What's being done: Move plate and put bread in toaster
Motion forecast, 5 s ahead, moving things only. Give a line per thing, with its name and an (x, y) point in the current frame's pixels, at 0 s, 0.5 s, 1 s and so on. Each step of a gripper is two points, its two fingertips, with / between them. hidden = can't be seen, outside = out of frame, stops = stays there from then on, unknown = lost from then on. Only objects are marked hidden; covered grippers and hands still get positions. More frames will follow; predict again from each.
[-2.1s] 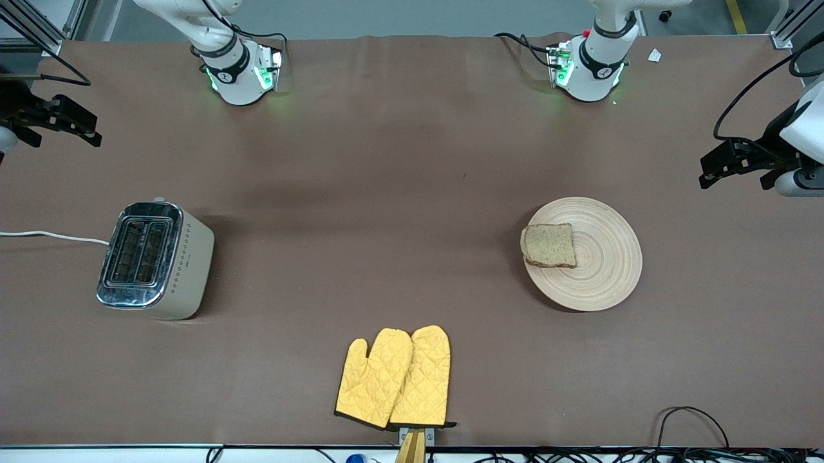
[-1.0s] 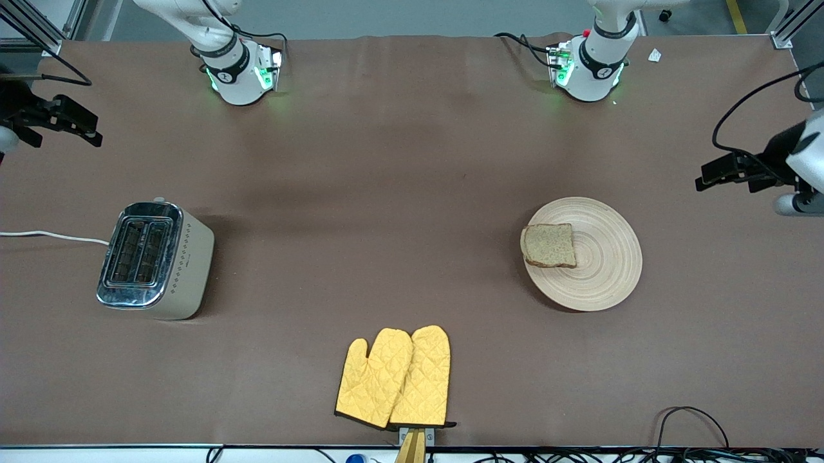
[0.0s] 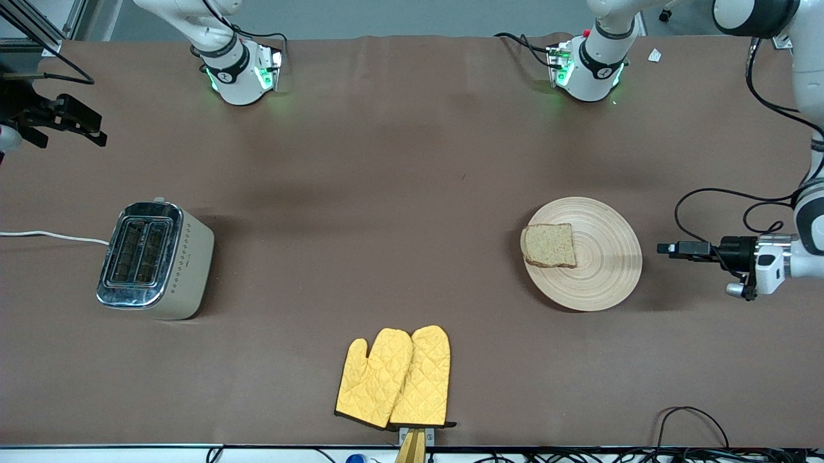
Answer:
round wooden plate: (582, 253) (582, 253) (582, 253) (580, 252) (564, 253) (496, 265) (407, 278) (350, 258) (341, 255) stops
slice of bread: (548, 246) (548, 246) (548, 245) (547, 243) (530, 241) (461, 255) (371, 272) (320, 252) (311, 249) stops
robot's left gripper: (657, 249)/(668, 254) (639, 253)/(647, 260) (632, 255)/(638, 263) (628, 258)/(629, 260) (616, 263)/(616, 264) (551, 274)/(552, 275) (454, 279)/(455, 279) (398, 259)/(399, 260) (385, 255)/(388, 257) (414, 279)/(432, 284) (489, 300)/(512, 305)
robot's right gripper: (49, 143)/(103, 142) (50, 143)/(104, 142) (53, 143)/(107, 141) (54, 143)/(107, 141) (54, 143)/(107, 141) (54, 143)/(107, 141) (53, 143)/(106, 141) (58, 153)/(110, 151) (90, 177)/(137, 175) (148, 201)/(188, 198) (206, 230)/(241, 227)

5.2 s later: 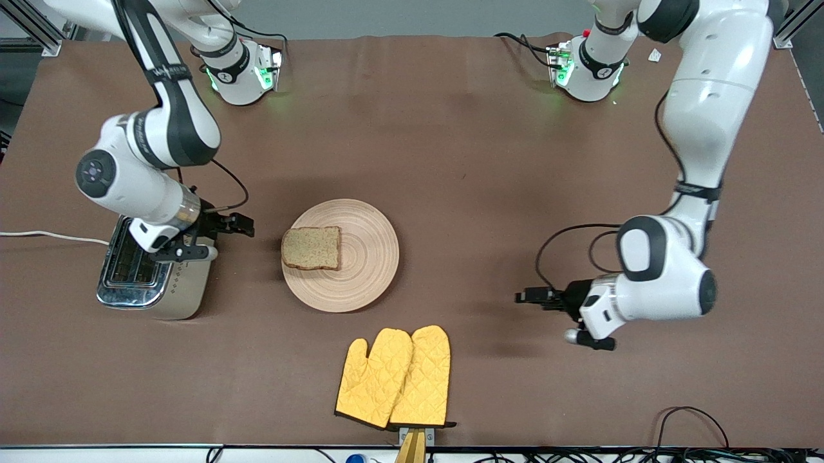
slice of bread: (310, 248) (310, 248) (310, 248) (310, 248) (317, 248) (313, 243) (288, 232) (218, 218) (155, 212) (125, 220) (115, 232)
robot's left gripper: (516, 298)/(542, 305) (584, 271)/(621, 282) (653, 219)/(702, 231) (671, 184)/(723, 193) (671, 184)/(725, 191) (685, 185)/(740, 191) stops
robot's right gripper: (216, 236)/(251, 233) (251, 242)/(282, 241) (264, 243)/(293, 243) (273, 244)/(289, 243) (283, 241)/(295, 241) (286, 238)/(288, 238) (267, 227)/(268, 227) (179, 207)/(182, 207) (113, 198)/(116, 198) (86, 202)/(89, 202) (73, 213)/(76, 214)

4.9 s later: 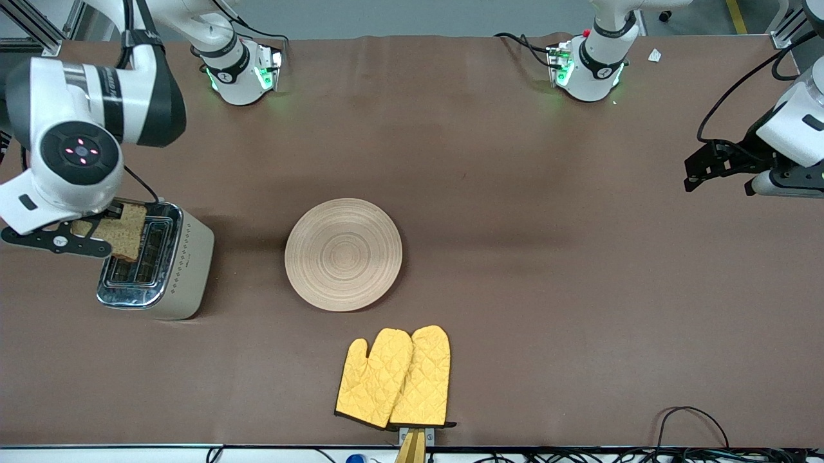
slice of bread: (112, 230) (132, 239) (142, 241) (146, 242) (146, 242) (145, 244) (144, 246) (143, 250) (143, 253) hidden hidden
robot's right gripper: (71, 211)/(74, 212) (96, 221)/(99, 222) (97, 225)/(100, 225) (104, 227)/(107, 228) (102, 226)/(104, 226) (99, 224)/(101, 224) (96, 235)/(99, 236) (98, 239)/(100, 239) (118, 243)/(120, 243) (121, 240)/(137, 246) (125, 222)/(169, 241)

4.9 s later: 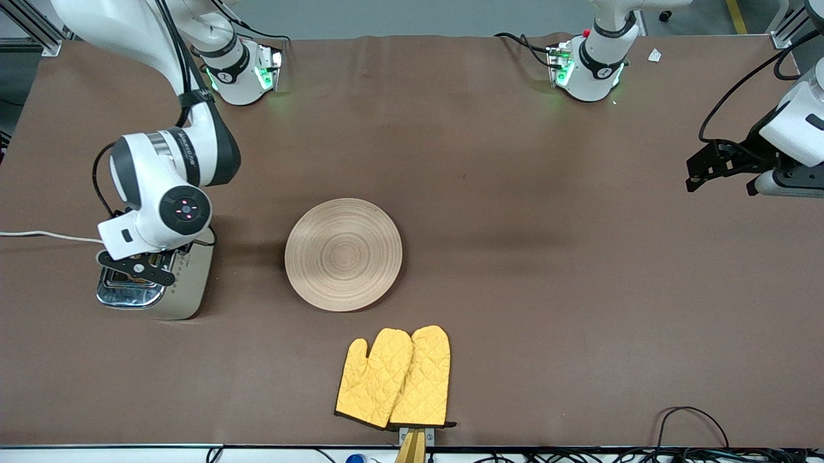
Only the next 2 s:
robot's right gripper: (122, 230)/(162, 246) (133, 200)/(179, 221) (94, 165)/(143, 181) (72, 155)/(126, 161) (41, 157)/(95, 160)

